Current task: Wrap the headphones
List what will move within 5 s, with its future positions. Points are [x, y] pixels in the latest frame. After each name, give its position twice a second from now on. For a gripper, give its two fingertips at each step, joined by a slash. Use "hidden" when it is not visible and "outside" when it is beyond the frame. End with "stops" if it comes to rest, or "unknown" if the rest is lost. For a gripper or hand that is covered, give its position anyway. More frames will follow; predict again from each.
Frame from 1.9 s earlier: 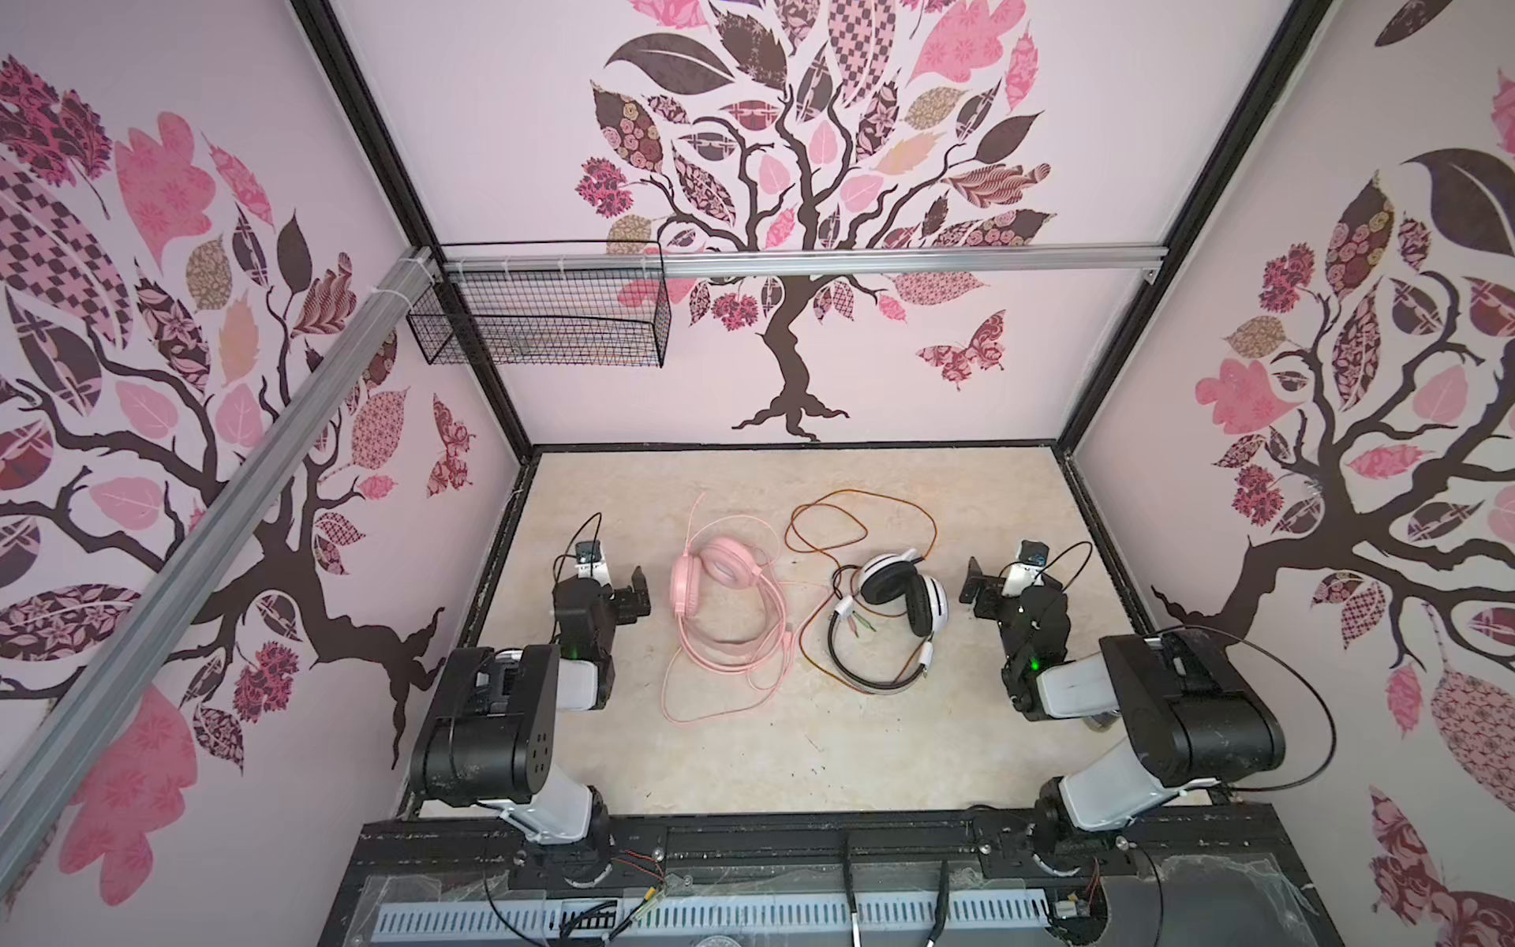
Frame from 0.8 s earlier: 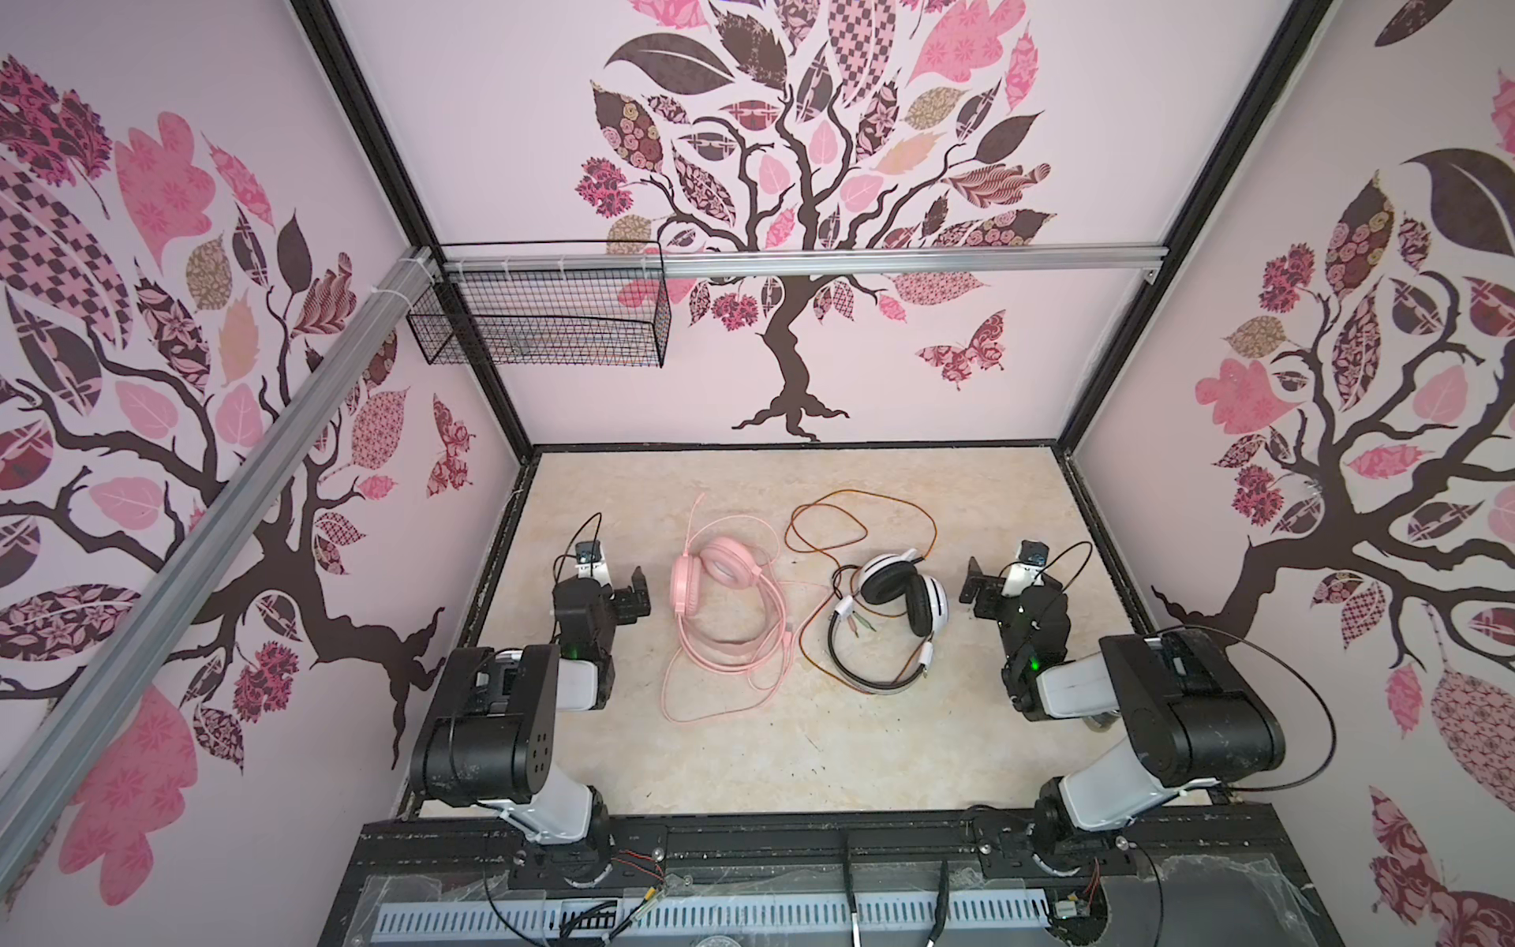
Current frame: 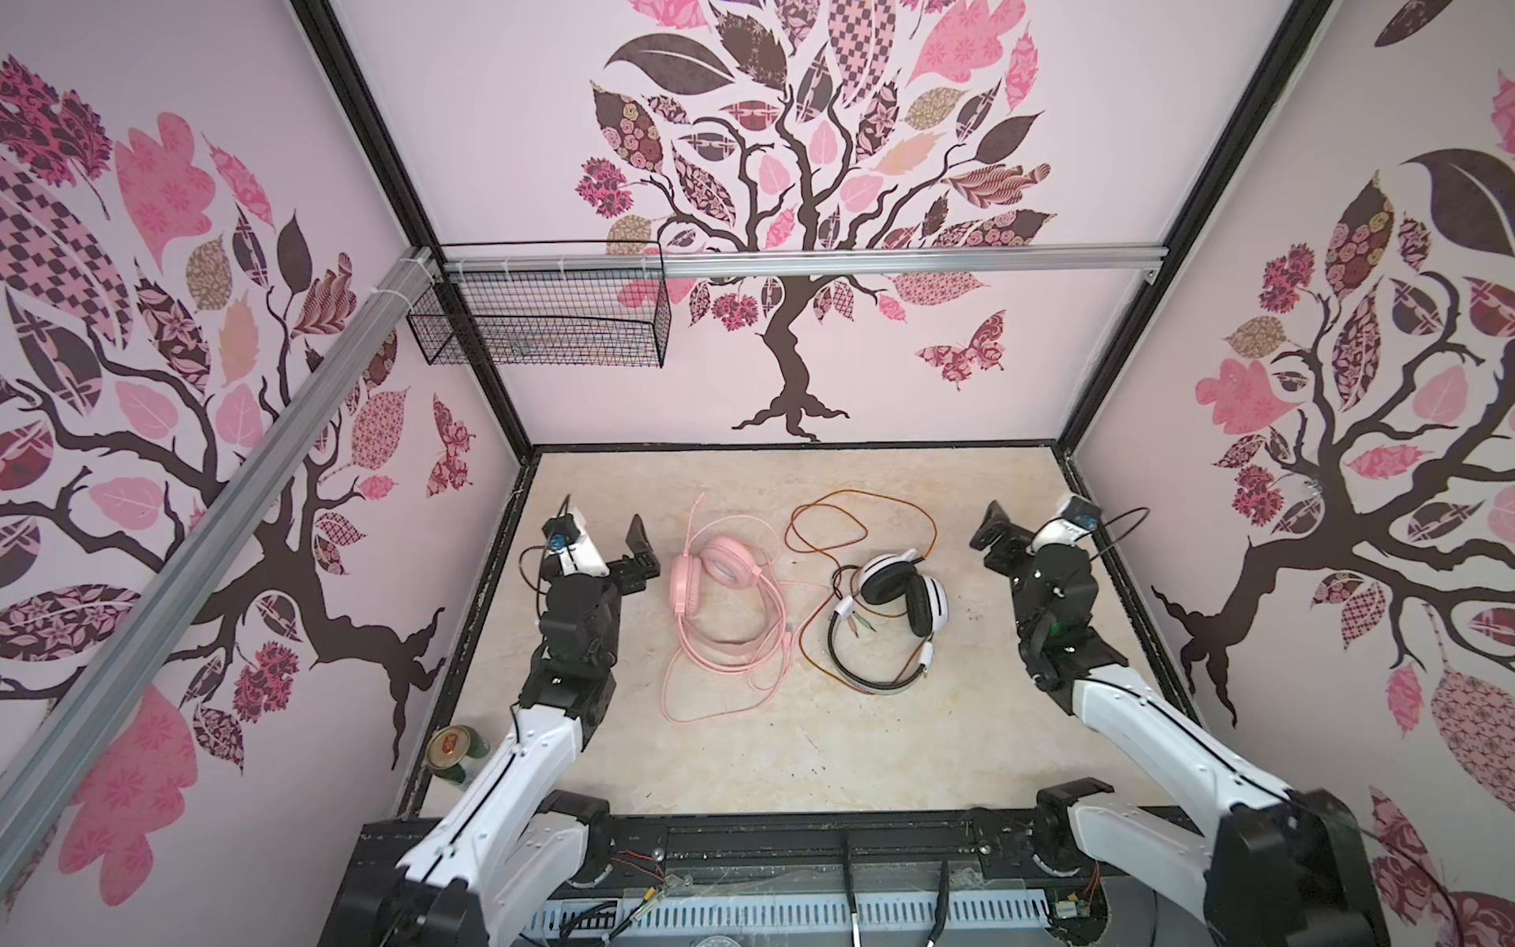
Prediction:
pink headphones with cable: [729, 601] [729, 601] [729, 601] [729, 601] [729, 601] [725, 603] [758, 575] [778, 577] [790, 579] stops
robot's left gripper: [583, 535]/[643, 521] [594, 569]/[649, 546] [603, 607]/[665, 586] [591, 615]/[653, 599] [601, 613]/[662, 599] [602, 613]/[663, 598] [655, 635]/[709, 622] [718, 646]/[776, 634] [718, 647]/[772, 624] [710, 649]/[755, 621] [727, 631]/[737, 625]
robot's right gripper: [992, 506]/[1048, 530] [880, 548]/[929, 549] [750, 558]/[790, 534] [722, 555]/[748, 537] [709, 566]/[735, 545] [730, 569]/[743, 560] [791, 543]/[809, 541] [821, 552]/[840, 551] [836, 554]/[855, 557] [849, 561]/[869, 565] [847, 561]/[867, 565]

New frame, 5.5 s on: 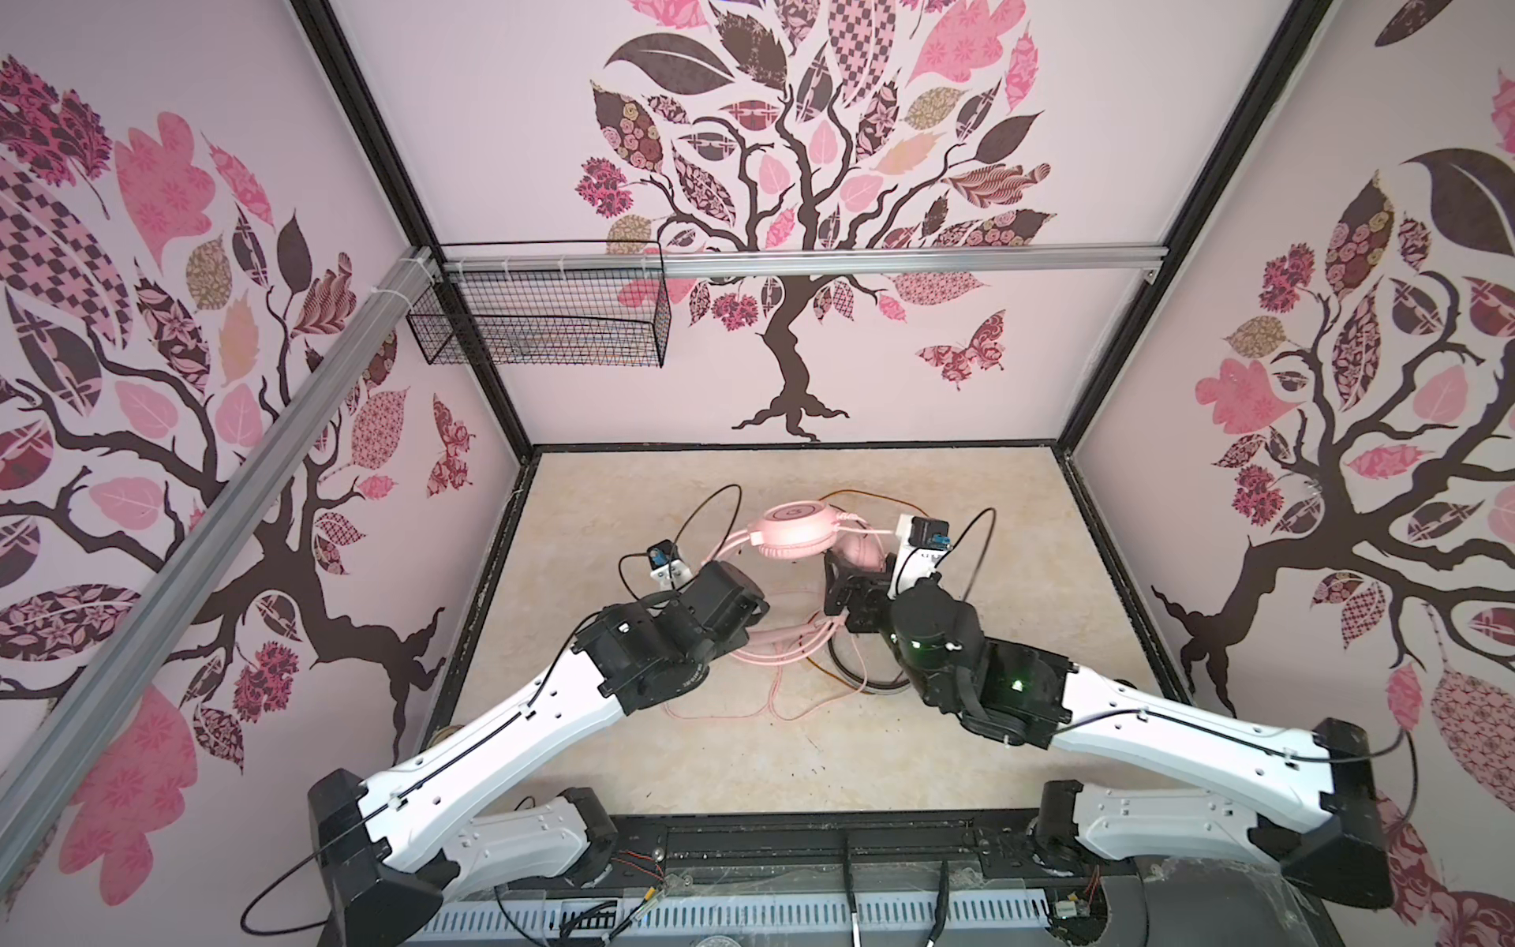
pink headphones with cable: [791, 578] [746, 582] [739, 585] [745, 575] [746, 559] [702, 474] [710, 395] [728, 342] [736, 316] stops
robot's left gripper: [716, 619]/[718, 618] [655, 609]/[658, 608] [651, 614]/[653, 614] [648, 596]/[650, 595] [670, 586]/[673, 586] [595, 523]/[598, 522] [618, 439]/[620, 438] [641, 387]/[643, 386] [660, 375]/[662, 374] stops
robot's right gripper: [827, 554]/[885, 557] [906, 559]/[960, 554] [879, 620]/[911, 624] [872, 623]/[904, 629] [862, 613]/[892, 610] [851, 622]/[877, 614] [836, 590]/[859, 583] [826, 590]/[839, 578] [815, 606]/[813, 588] [768, 613]/[769, 603] [751, 617]/[752, 617]

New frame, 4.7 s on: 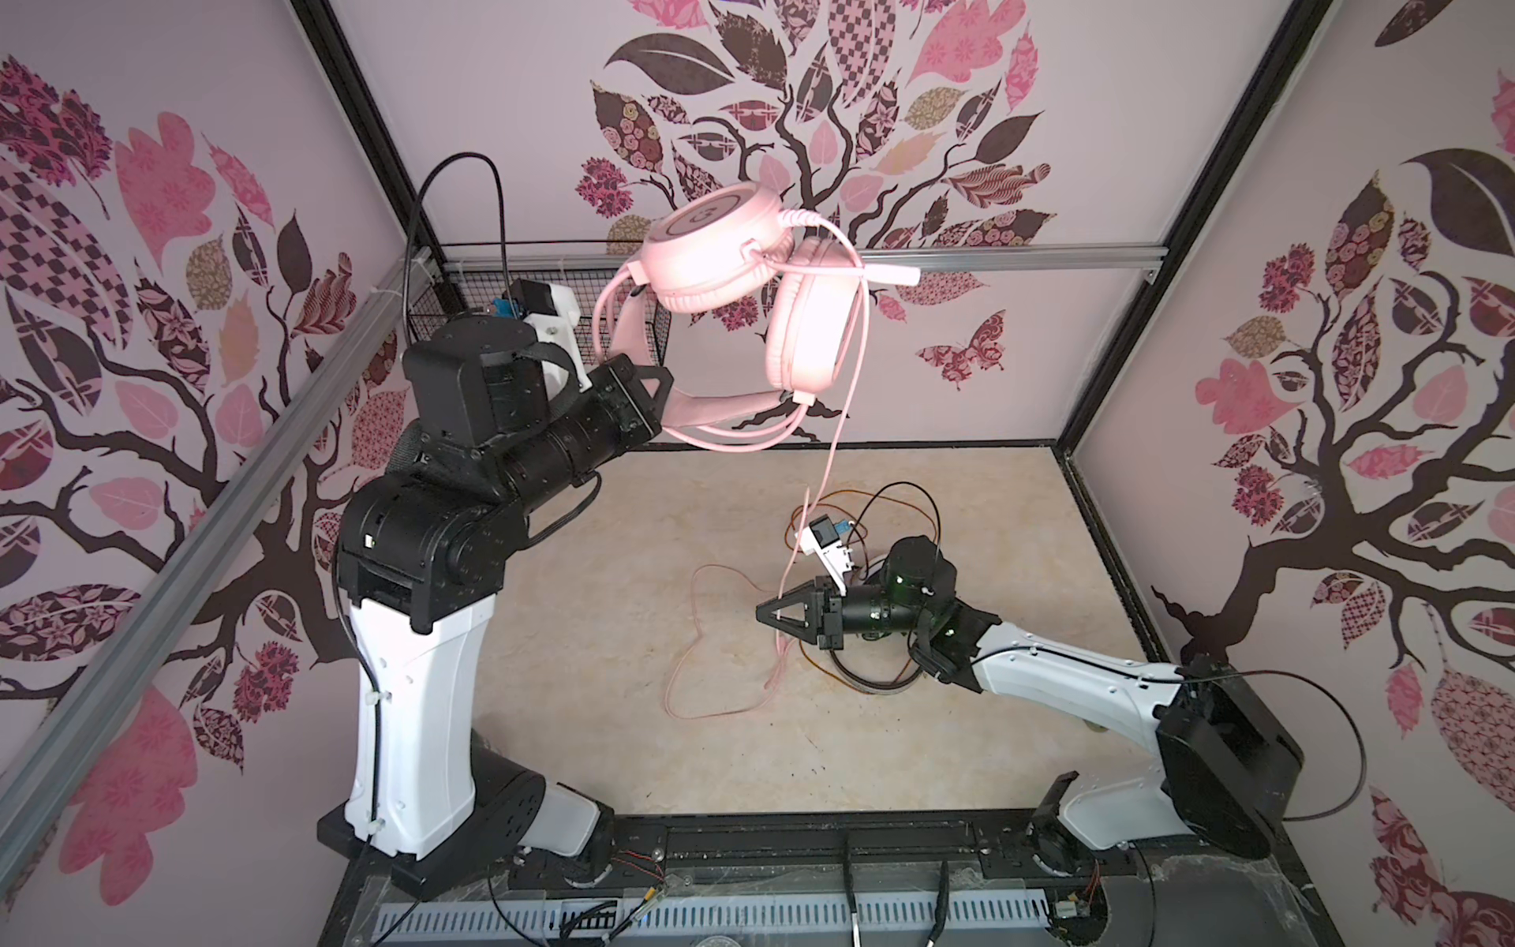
pink headphones with cable: [734, 313] [721, 331] [658, 395] [657, 419] [690, 459] [677, 513] [659, 527] [613, 551] [593, 543] [601, 538] [623, 528]
robot's left gripper: [662, 377]/[664, 375] [653, 383]/[655, 382] [565, 471]/[566, 470] [579, 488]/[581, 486] [651, 529]/[653, 527] [603, 570]/[605, 569] [586, 582]/[588, 581] [534, 609]/[537, 607] [516, 602]/[518, 601] [511, 603]/[513, 602] [563, 582]/[565, 581]
robot's right gripper: [758, 613]/[758, 611] [768, 616]/[775, 615] [839, 602]/[881, 580] [800, 629]/[825, 606] [830, 631]/[853, 608] [832, 661]/[847, 631] [802, 673]/[817, 635] [787, 685]/[802, 643] [764, 664]/[779, 627] [768, 645]/[771, 640] [801, 662]/[814, 633]

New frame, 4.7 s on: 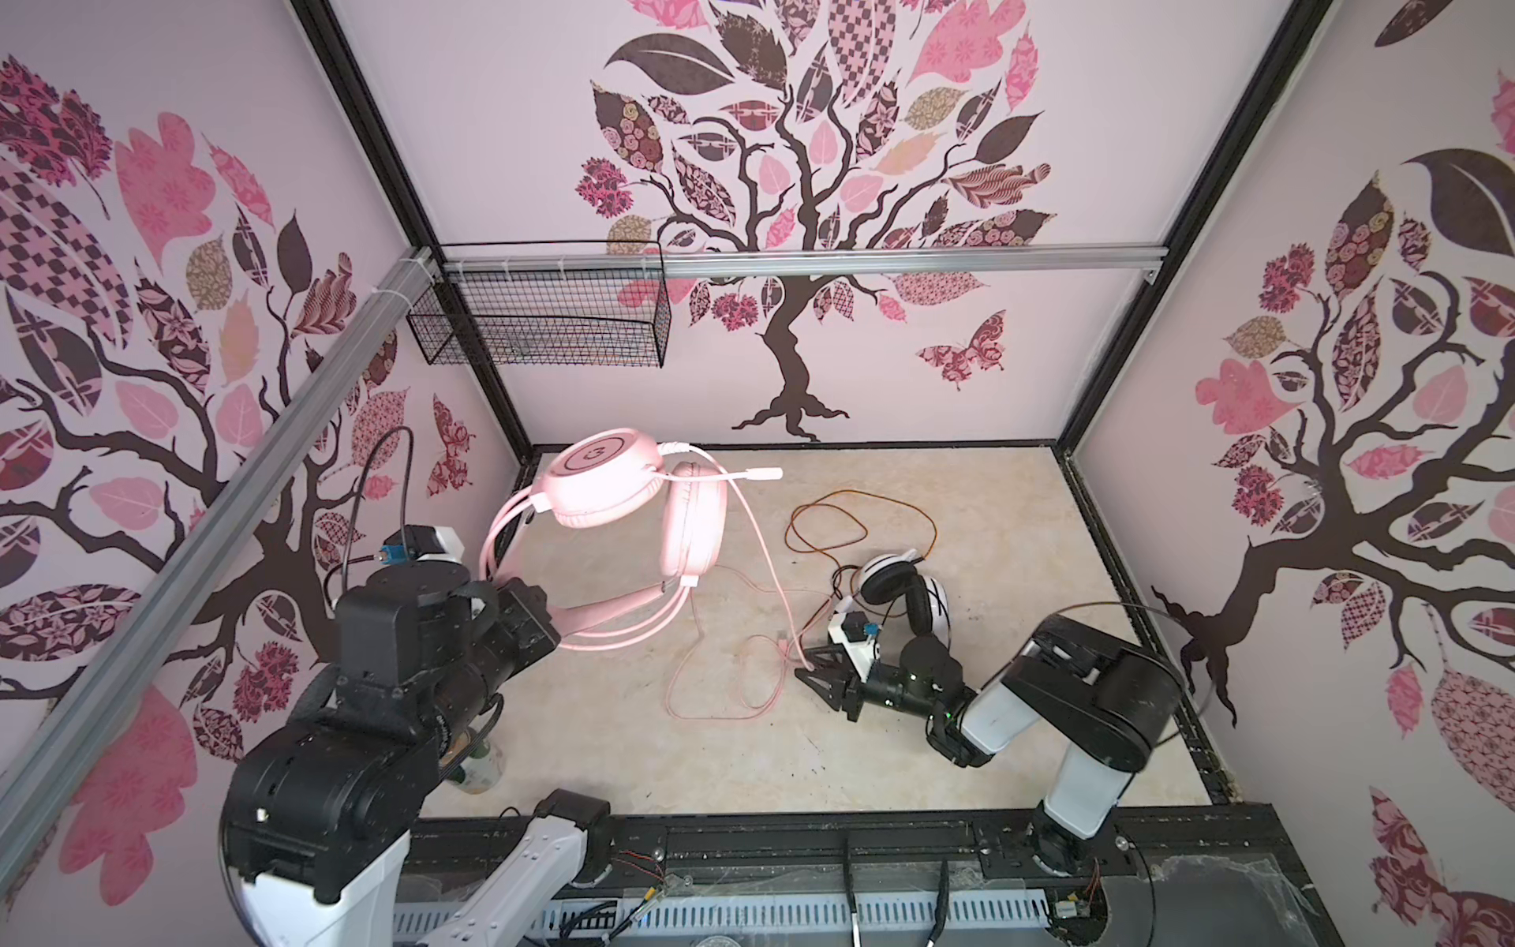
pink headphones with cable: [615, 533] [630, 523] [636, 521] [639, 521] [646, 520] [672, 514] [683, 522] [705, 554] [759, 607] [812, 661] [834, 681]
robot's left gripper: [540, 593]/[542, 591] [566, 584]/[568, 583] [573, 581]/[575, 580] [575, 580]/[576, 579] [576, 577]/[578, 575] [587, 568]/[589, 567] [614, 571]/[616, 570] [604, 568]/[606, 568] [660, 589]/[662, 589] [724, 629]/[726, 630] [752, 656]/[754, 657]
robot's right gripper: [795, 673]/[804, 655] [791, 650]/[806, 614] [791, 673]/[799, 638] [793, 681]/[798, 645] [780, 682]/[786, 655] [806, 661]/[807, 659] [869, 598]/[870, 596] [884, 588]/[885, 586] [877, 544]/[878, 542] [864, 541]/[864, 538] [847, 508]/[848, 506]

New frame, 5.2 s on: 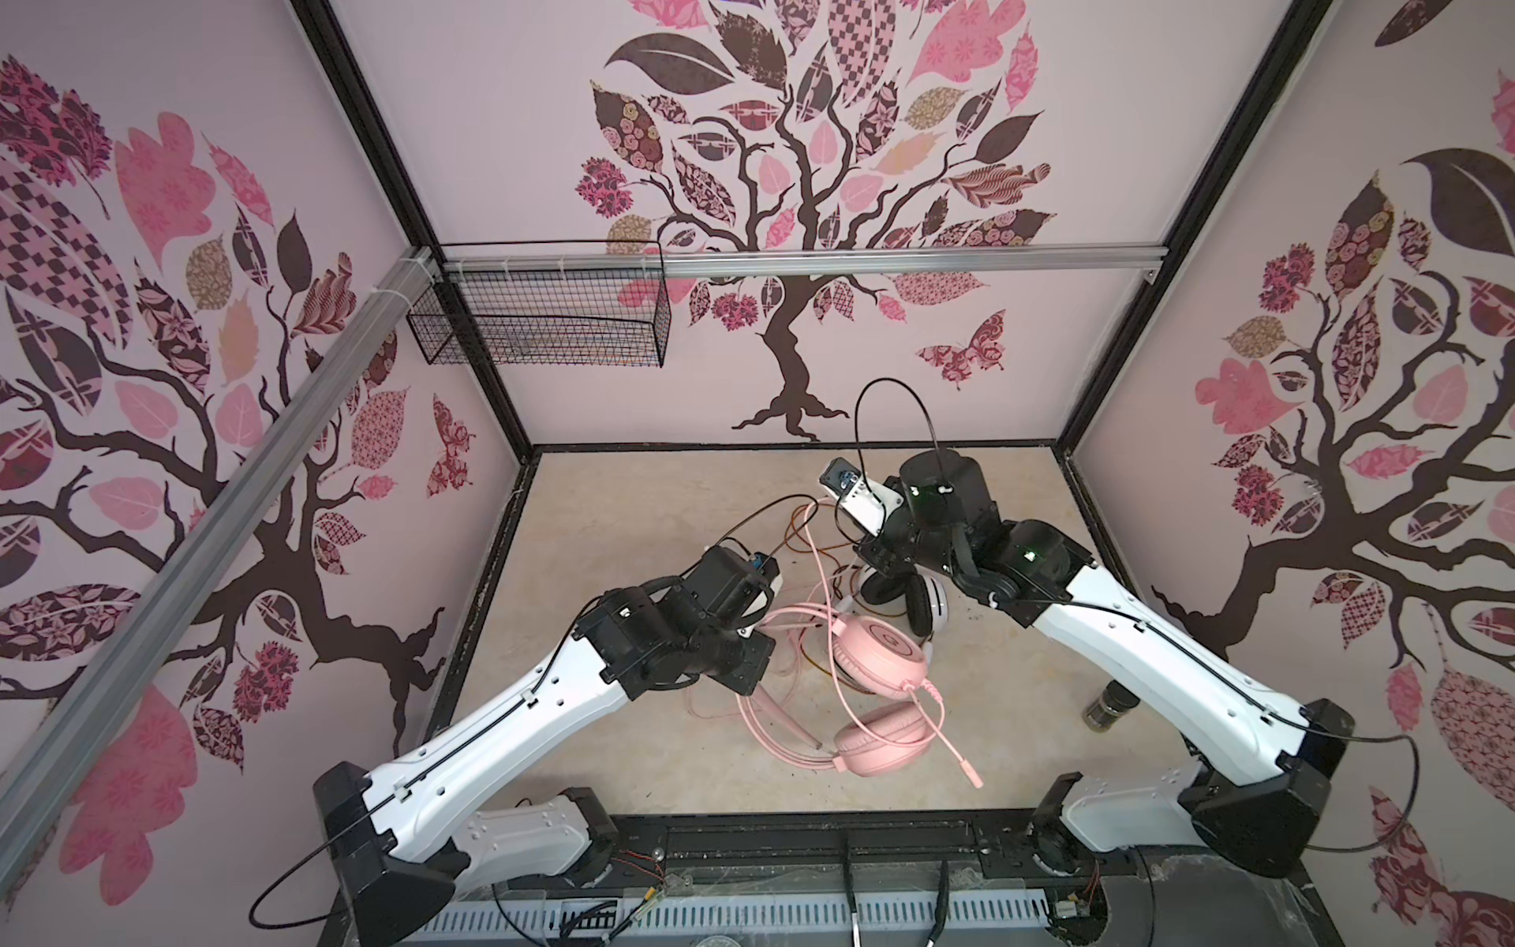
pink headphones with cable: [843, 689] [843, 648] [839, 614] [820, 604] [801, 595] [787, 584] [793, 566] [791, 542] [787, 525] [785, 516] [784, 507]
robot's left gripper: [760, 657]/[762, 658] [780, 658]/[782, 659] [751, 595]/[753, 596] [696, 599]/[698, 599] [682, 597]/[684, 597] [686, 589]/[688, 589] [706, 576]/[709, 576] [704, 542]/[706, 542] [692, 557]/[694, 556] [692, 550]/[694, 549] [692, 540]/[695, 539]
robot's right gripper: [846, 509]/[848, 507] [829, 576]/[835, 569] [858, 632]/[882, 597] [862, 690]/[879, 658] [862, 683]/[879, 662] [867, 672]/[886, 656] [854, 659]/[879, 642] [836, 659]/[859, 641] [827, 644]/[848, 630] [793, 630]/[806, 610] [712, 643]/[719, 628]

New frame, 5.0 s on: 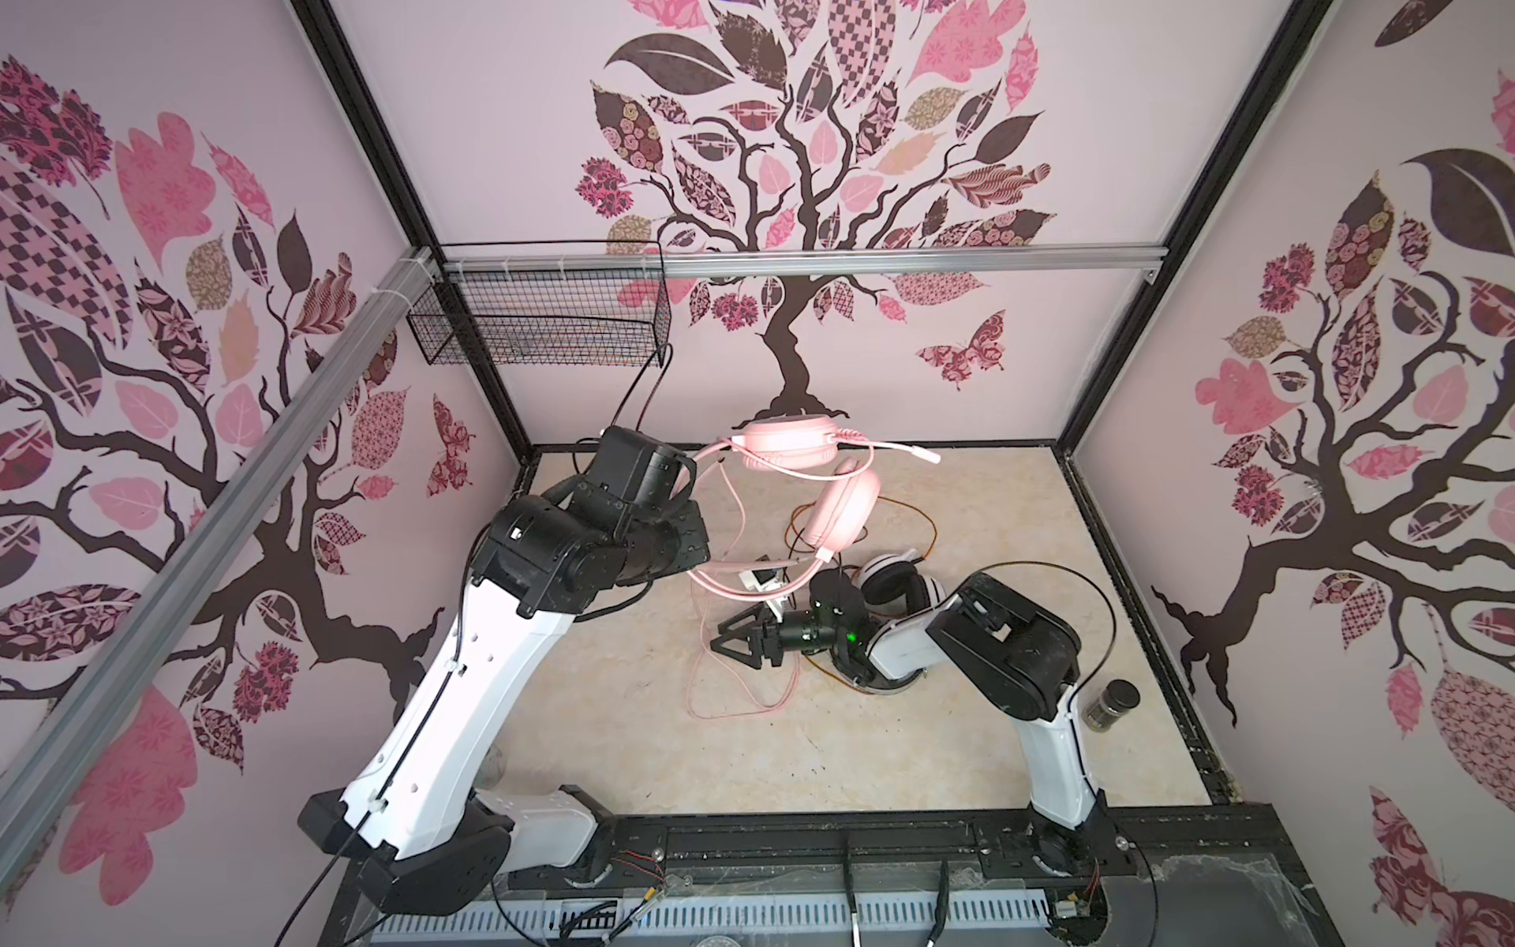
pink headphones with cable: [784, 507] [785, 507] [776, 503] [740, 486] [710, 478] [702, 500] [724, 551] [760, 612] [795, 674] stops
robot's left gripper: [692, 540]/[695, 539] [693, 543]/[695, 542] [692, 541]/[695, 540] [634, 521]/[637, 520] [601, 499]/[604, 499] [592, 501]/[594, 501] [628, 526]/[630, 526] [677, 585]/[679, 586] [709, 646]/[711, 647] [739, 667]/[741, 668] [731, 658]/[733, 659]
robot's right gripper: [712, 643]/[719, 628] [701, 643]/[706, 635] [715, 664]/[716, 662] [767, 680]/[767, 678] [835, 688]/[836, 686] [844, 664]/[845, 662] [859, 616]/[861, 613] [866, 588]/[868, 585] [842, 595]/[844, 592] [837, 593]/[839, 590] [853, 592]/[857, 587]

